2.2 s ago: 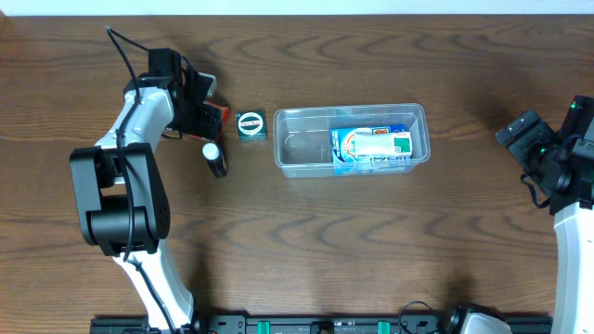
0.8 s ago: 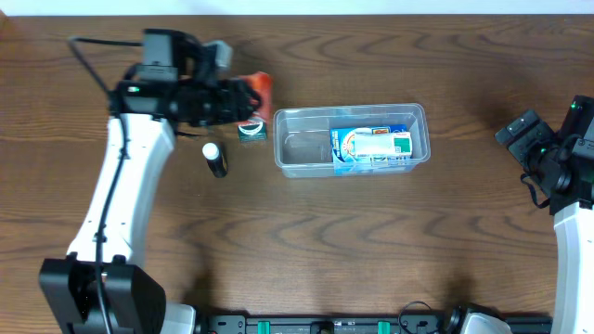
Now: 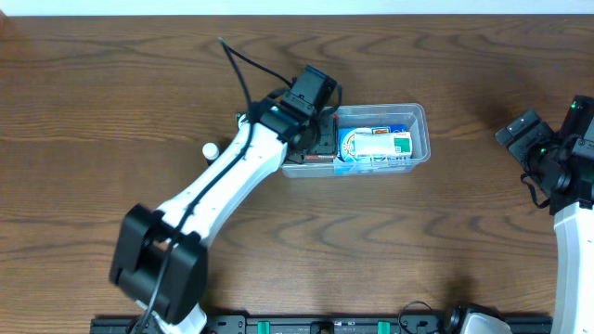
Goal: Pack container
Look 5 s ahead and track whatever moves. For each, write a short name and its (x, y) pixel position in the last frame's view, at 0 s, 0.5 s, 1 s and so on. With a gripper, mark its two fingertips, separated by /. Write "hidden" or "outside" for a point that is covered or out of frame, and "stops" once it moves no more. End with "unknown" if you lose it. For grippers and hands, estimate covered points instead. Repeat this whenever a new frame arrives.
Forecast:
robot's left gripper: (304, 140)/(332, 140) (301, 152)/(327, 151) (299, 152)/(331, 150) (301, 150)/(335, 147) (303, 151)/(337, 148) (275, 117)/(320, 115) (218, 95)/(260, 86) (219, 117)/(258, 109) (233, 120)/(272, 117) (238, 127)/(270, 125) (237, 134)/(266, 132)

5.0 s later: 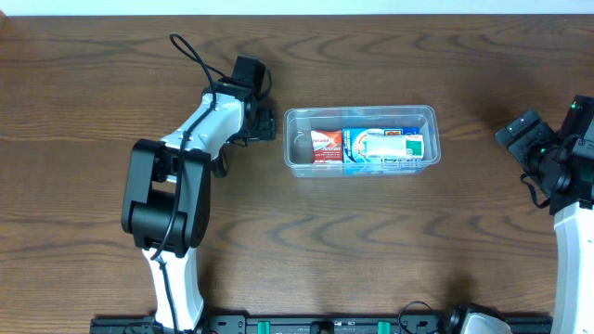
robot's left gripper: (237, 134)/(266, 132) (237, 125)/(264, 123) (230, 120)/(258, 118) (282, 118)/(313, 118) (313, 142)/(342, 142) (310, 146)/(337, 145) (316, 147)/(349, 148) (312, 148)/(345, 149) (244, 126)/(291, 125) (185, 153)/(228, 140) (200, 164)/(227, 157)

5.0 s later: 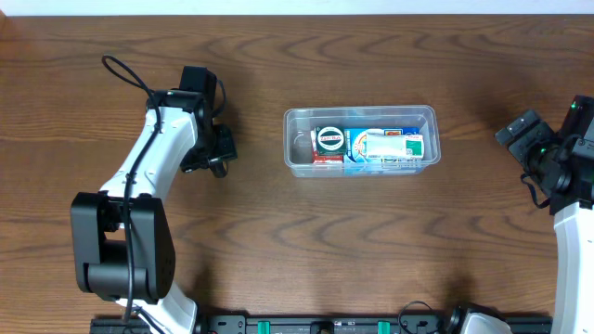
red medicine box: (327, 148) (327, 148) (327, 148) (327, 148) (327, 148) (327, 148) (327, 148) (322, 148) (317, 149) (314, 149) (310, 149)
small green box with round logo: (330, 141) (330, 141) (330, 141) (330, 141) (330, 141) (330, 141) (330, 141) (325, 141) (319, 141) (317, 142) (313, 142)
dark bottle with white cap: (215, 160) (215, 160) (212, 153) hidden hidden hidden hidden hidden hidden (282, 150) (279, 150)
clear plastic container: (362, 141) (362, 141) (362, 141) (362, 141) (362, 141) (362, 141) (362, 141) (356, 142) (350, 142) (347, 143) (342, 143)
robot's left gripper: (200, 164)/(227, 157) (208, 160)/(220, 157) (205, 156)/(215, 153) (235, 131)/(246, 130) (276, 131)/(287, 132) (285, 137)/(295, 138) (289, 140)/(299, 141) (283, 146)/(293, 147) (278, 149)/(287, 150) (277, 148)/(287, 150) (272, 147)/(292, 150)

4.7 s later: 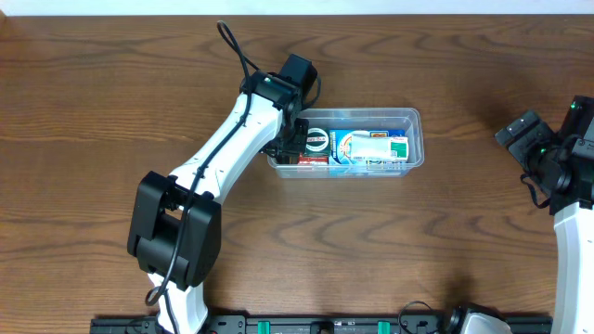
robot's left gripper: (274, 148)/(289, 150) (269, 145)/(296, 149) (266, 125)/(298, 128) (179, 134)/(238, 130) (122, 228)/(181, 210) (154, 237)/(198, 216) (154, 245)/(199, 224) (152, 212)/(199, 197) (171, 190)/(218, 191) stops

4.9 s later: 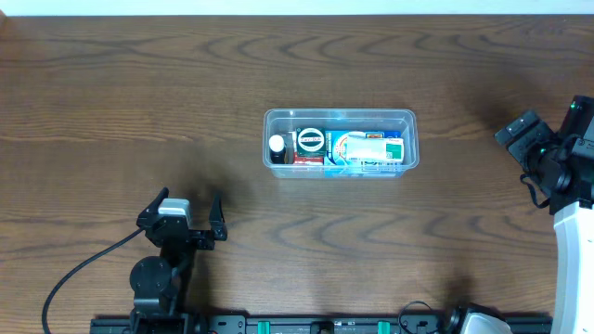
robot's right gripper: (508, 127)/(542, 166) (508, 127)/(542, 166) (508, 127)/(542, 166) (436, 173)/(477, 197) (432, 247)/(475, 270) (433, 211)/(475, 228) (403, 195)/(449, 179) (411, 194)/(459, 183) (418, 191)/(467, 182) stops

